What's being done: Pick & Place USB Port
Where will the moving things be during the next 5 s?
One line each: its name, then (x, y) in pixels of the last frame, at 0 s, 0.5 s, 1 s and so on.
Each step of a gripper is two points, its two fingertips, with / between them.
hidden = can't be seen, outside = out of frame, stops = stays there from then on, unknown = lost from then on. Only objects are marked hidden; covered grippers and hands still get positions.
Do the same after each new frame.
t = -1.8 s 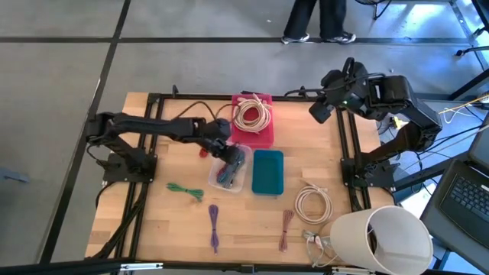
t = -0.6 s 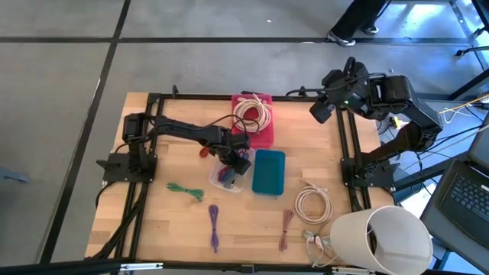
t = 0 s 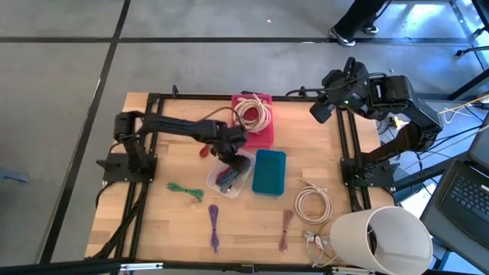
red cable bundle: (210, 142) (210, 142) (210, 142) (210, 142) (210, 134) (219, 99) (225, 93) (228, 92) (228, 92) (229, 93) (254, 82)
robot's left gripper: (235, 167)/(240, 171) (205, 134)/(212, 139) (202, 134)/(208, 139) (208, 140)/(214, 144) (205, 136)/(206, 137) (221, 95)/(221, 96) (228, 95)/(227, 95) (230, 92)/(229, 93) (230, 94)/(229, 95) (231, 97)/(230, 98) (232, 90)/(224, 97)
robot's right gripper: (317, 91)/(327, 80) (317, 91)/(327, 81) (316, 94)/(326, 84) (316, 94)/(326, 84) (316, 94)/(326, 84) (306, 94)/(317, 84) (253, 104)/(260, 92) (235, 104)/(241, 93) (232, 102)/(238, 90) (226, 103)/(228, 99) (255, 91)/(256, 90)

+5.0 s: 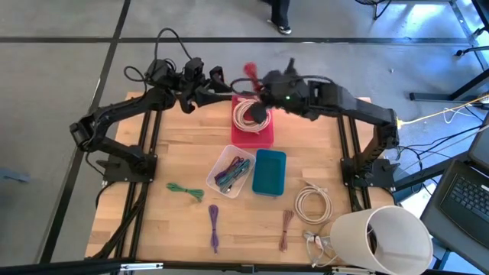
red cable bundle: (254, 82) hidden (270, 172) (271, 169) (271, 169) (265, 170) (265, 170) (265, 170) (265, 170) (267, 170) (270, 170)
gray cable bundle: (236, 176) (236, 176) (236, 176) (236, 176) (236, 176) (236, 176) (236, 176) (236, 176) (236, 176) (240, 174) (245, 171)
clear plastic container: (231, 172) (231, 172) (231, 172) (231, 172) (231, 172) (231, 172) (231, 172) (231, 172) (231, 172) (237, 170) (243, 168)
robot's left gripper: (232, 90)/(224, 97) (221, 79)/(214, 85) (219, 83)/(211, 89) (218, 85)/(211, 90) (218, 85)/(210, 90) (218, 85)/(210, 90) (205, 104)/(197, 107) (181, 159)/(180, 166) (189, 195)/(184, 204) (210, 209)/(209, 214) (213, 219)/(213, 219)
robot's right gripper: (255, 91)/(256, 90) (278, 149)/(279, 149) (267, 173)/(268, 173) (269, 173)/(270, 173) (269, 173)/(270, 173) (263, 172)/(271, 173) (276, 143)/(284, 141) (293, 117)/(298, 115) (302, 109)/(306, 107) (306, 107)/(309, 104) (311, 105)/(314, 102)

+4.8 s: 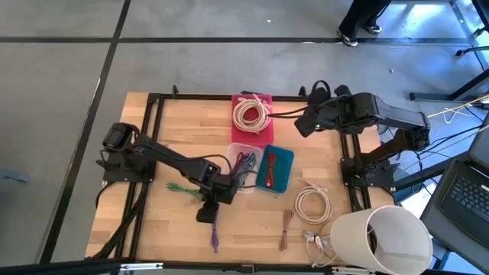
green cable bundle: (186, 191) (186, 191) (186, 191) (186, 191) (186, 191) (186, 191) (196, 174) (213, 147) (229, 120) (243, 109) (258, 102)
robot's left gripper: (215, 214)/(215, 214) (215, 215)/(215, 215) (184, 196)/(184, 196) (183, 190)/(181, 197) (183, 188)/(180, 197) (181, 186)/(180, 194) (174, 189)/(174, 189) (201, 137)/(201, 137) (227, 120)/(227, 121) (246, 109)/(245, 109) (257, 110)/(257, 110)
robot's right gripper: (310, 105)/(313, 103) (311, 105)/(314, 102) (311, 106)/(313, 104) (312, 106)/(315, 103) (312, 106)/(314, 103) (310, 105)/(313, 103) (311, 104)/(314, 102) (303, 101)/(306, 99) (272, 102)/(274, 99) (260, 109)/(266, 99) (251, 109)/(257, 98)

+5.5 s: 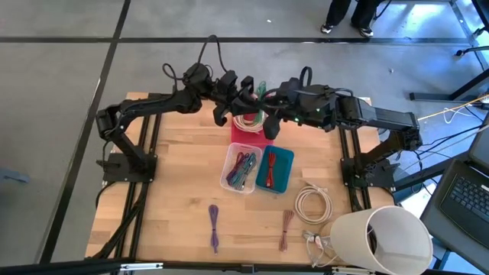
green cable bundle: (261, 102) (294, 109) (281, 171) (278, 170) (275, 169) stops
robot's left gripper: (261, 109)/(258, 112) (248, 96)/(242, 101) (232, 84)/(227, 88) (221, 79)/(216, 85) (217, 77)/(212, 84) (217, 77)/(212, 84) (217, 78)/(212, 85) (217, 79)/(211, 85) (217, 79)/(211, 86) (205, 100)/(197, 105) (195, 101)/(191, 108)
robot's right gripper: (256, 100)/(256, 99) (290, 114)/(291, 114) (278, 162)/(279, 162) (276, 164)/(277, 164) (274, 164)/(274, 164) (272, 162)/(273, 162) (270, 166)/(271, 166) (267, 168)/(273, 166) (270, 158)/(277, 156) (278, 135)/(285, 132) (308, 181)/(314, 176)

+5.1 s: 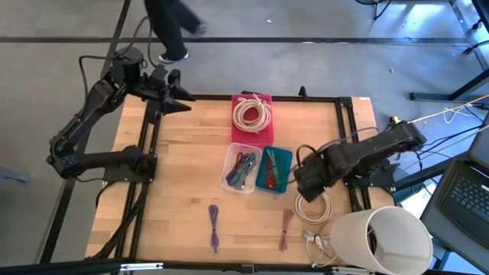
white coiled cable: (313, 204) (313, 204) (313, 204) (313, 204) (318, 203) (303, 170) (270, 134) (256, 117) (251, 112) stops
robot's left gripper: (195, 100)/(191, 108) (199, 98)/(196, 105) stops
robot's right gripper: (318, 187)/(324, 183) (326, 194)/(331, 188) (323, 198)/(331, 188) (323, 201)/(330, 194) (329, 195)/(331, 194) (317, 166)/(318, 165) (278, 110)/(278, 110) (263, 98)/(263, 98) (263, 107)/(264, 107) (263, 104)/(263, 103) (259, 105)/(263, 102)

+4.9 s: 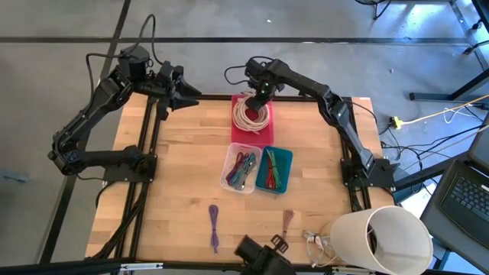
pinkish brown cable bundle: (286, 230) (286, 230) (286, 230) (286, 230) (286, 230) hidden hidden hidden (287, 230) (288, 223) (282, 194)
robot's left gripper: (201, 95)/(199, 103) (201, 95)/(199, 103) (198, 107)/(196, 113) (200, 107)/(199, 114) stops
robot's right gripper: (261, 105)/(263, 103) (260, 99)/(266, 93) (272, 101)/(279, 94) (267, 155)/(275, 148) (262, 208)/(271, 201) (282, 231)/(291, 232) (275, 238)/(282, 238) (282, 231)/(289, 231) (282, 234)/(288, 234) (291, 233)/(291, 233) (277, 191)/(277, 191)

